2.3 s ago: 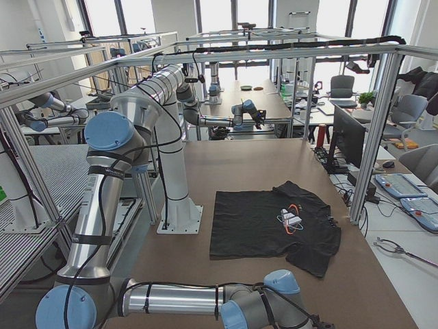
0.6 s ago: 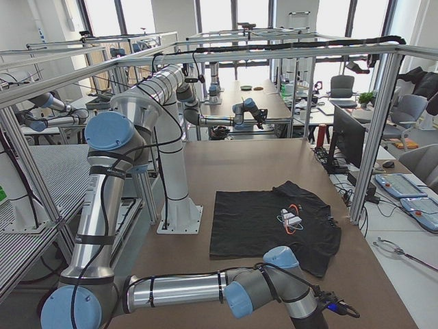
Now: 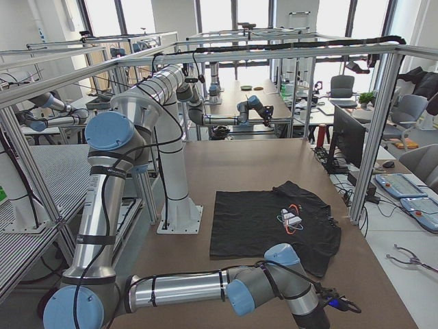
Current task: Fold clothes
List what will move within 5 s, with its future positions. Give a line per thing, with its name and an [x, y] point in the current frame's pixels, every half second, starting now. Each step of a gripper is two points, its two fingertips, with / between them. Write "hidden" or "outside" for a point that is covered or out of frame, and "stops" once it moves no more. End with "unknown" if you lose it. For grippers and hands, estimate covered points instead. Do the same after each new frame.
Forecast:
left gripper: outside outside outside [328, 306]/[330, 303] [316, 288]/[319, 286] stops
right gripper: [268, 127]/[271, 127] [276, 136]/[279, 136] [283, 144]/[287, 144] [288, 156]/[292, 156] [288, 171]/[292, 171] [286, 178]/[290, 177] [285, 182]/[289, 181] [286, 183]/[289, 183] [288, 182]/[290, 182] [290, 180]/[292, 180] [295, 182]/[297, 182]

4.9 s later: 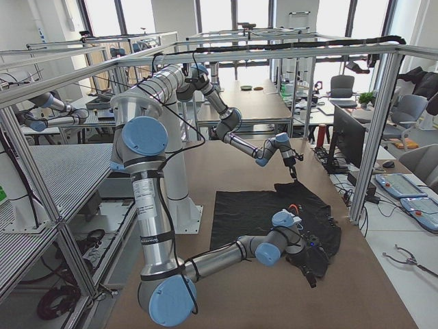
left gripper: [313, 287]/[315, 286] [313, 288]/[315, 286] [313, 288]/[315, 286] [316, 286]/[318, 284] [319, 283]/[322, 281] [323, 281]/[325, 278] [321, 275]/[324, 273] [320, 269]/[322, 267] [316, 257]/[318, 255] [308, 232]/[310, 230] [302, 217]/[304, 216]
right gripper: [295, 180]/[297, 180] [296, 189]/[298, 189] [297, 198]/[299, 197] [297, 199]/[300, 198] [298, 198]/[301, 197] [298, 197]/[302, 197] [298, 197]/[302, 196] [298, 196]/[302, 195] stops

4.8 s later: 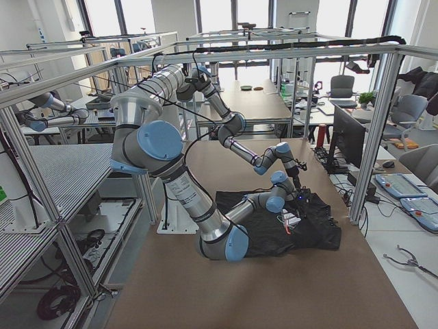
left gripper: [303, 218]/[305, 217] [300, 216]/[302, 214] [297, 216]/[299, 215] [295, 223]/[297, 221] [283, 230]/[286, 228] [261, 237]/[263, 234] [239, 240]/[242, 237] [223, 245]/[225, 241] [217, 252]/[220, 248] [214, 256]/[216, 252] [214, 255]/[217, 252]
right gripper: [298, 193]/[302, 192] [298, 193]/[302, 192] [297, 192]/[301, 191] [294, 190]/[297, 189] [283, 188]/[286, 187] [262, 187]/[266, 186] [240, 189]/[244, 188] [224, 191]/[228, 190] [220, 191]/[224, 191] [218, 192]/[221, 191] [217, 192]/[220, 191]

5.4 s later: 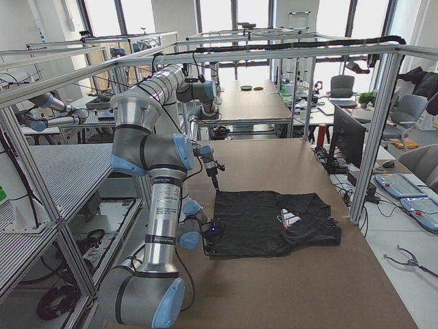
left gripper: [214, 255]/[217, 252] [214, 255]/[216, 252] [213, 256]/[216, 253] [212, 258]/[214, 255] [210, 259]/[213, 256] [209, 258]/[211, 256] [209, 255]/[211, 254] [210, 253]/[212, 252] [211, 250]/[213, 248] [220, 238]/[222, 237] [229, 227]/[231, 225]
right gripper: [216, 192]/[219, 191] [216, 192]/[219, 191] [216, 192]/[218, 191] [216, 192]/[218, 192] [216, 193]/[218, 192] [216, 193]/[218, 192] [216, 192]/[218, 191] [216, 190]/[218, 190] [217, 188]/[219, 187] [227, 179]/[230, 178] [238, 169]/[240, 169]

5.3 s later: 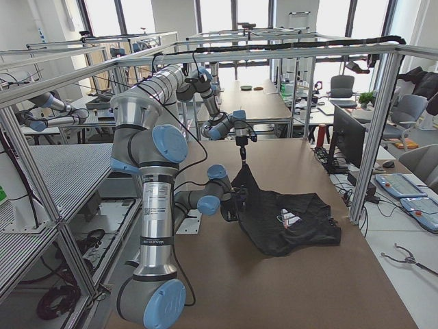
black printed T-shirt: [281, 217] [265, 217] [249, 217] [243, 218] [251, 219] [256, 218] [261, 218] [263, 219] [265, 219] stops
left gripper: [234, 221]/[236, 219] [219, 217]/[221, 216] [203, 214]/[205, 213] [203, 218]/[205, 217] [224, 228]/[227, 227] [239, 230]/[241, 228] [252, 232]/[254, 231] [259, 238]/[261, 237] [266, 244]/[268, 242] [269, 246]/[272, 243] [270, 246]/[273, 243]
right gripper: [243, 164]/[245, 164] [230, 162]/[233, 163] [218, 161]/[220, 161] [221, 162]/[223, 163] [244, 167]/[246, 167] [259, 167]/[261, 167] [271, 169]/[274, 169] [276, 175]/[279, 175] [281, 181]/[284, 181] [283, 184]/[287, 183] [275, 184]/[279, 184]

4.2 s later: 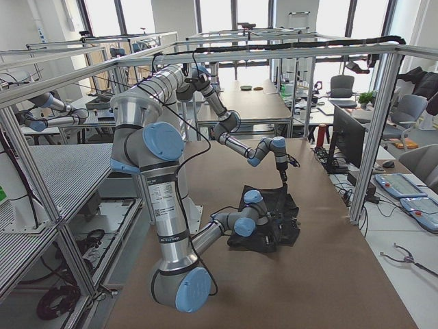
black printed T-shirt: [266, 219] [266, 221] [266, 221] [266, 221] [266, 221] [266, 220] [267, 219] [272, 215] [278, 212] [284, 212] [287, 212]
left gripper: [268, 246]/[270, 244] [270, 245]/[273, 243] [270, 247]/[274, 244] [271, 248]/[274, 245] [272, 249]/[275, 246] [272, 249]/[275, 246] [272, 249]/[275, 246] [273, 252]/[277, 249] stops
right gripper: [283, 184]/[286, 184] [283, 184]/[287, 183] [270, 185]/[274, 184] [258, 185]/[262, 185] [245, 186]/[249, 186] [248, 184]/[251, 184] [251, 182]/[254, 182] [271, 180]/[274, 180] [291, 180]/[294, 179] [303, 184]/[306, 183] [310, 186]/[313, 185]

